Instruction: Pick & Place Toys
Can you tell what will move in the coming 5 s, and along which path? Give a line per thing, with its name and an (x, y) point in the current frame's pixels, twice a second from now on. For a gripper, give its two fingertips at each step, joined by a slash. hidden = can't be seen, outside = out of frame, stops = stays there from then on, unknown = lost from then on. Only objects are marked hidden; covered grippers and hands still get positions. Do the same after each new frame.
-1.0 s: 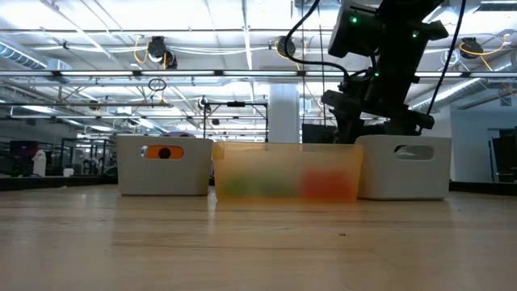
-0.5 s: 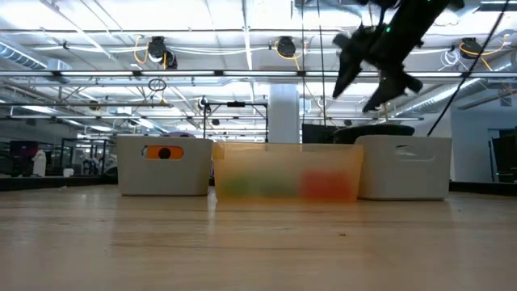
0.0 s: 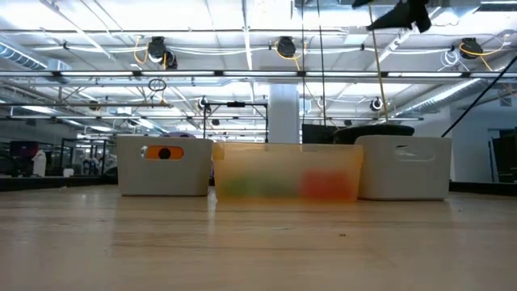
robot's left gripper: outside outside (114, 10)/outside (141, 24)/outside (144, 38)/(140, 26) (147, 77)/(147, 76) stops
robot's right gripper: (353, 6)/(367, 26) outside/(395, 9) outside (408, 27)/(408, 27) (406, 35)/(406, 35) (399, 58)/(399, 58) stops

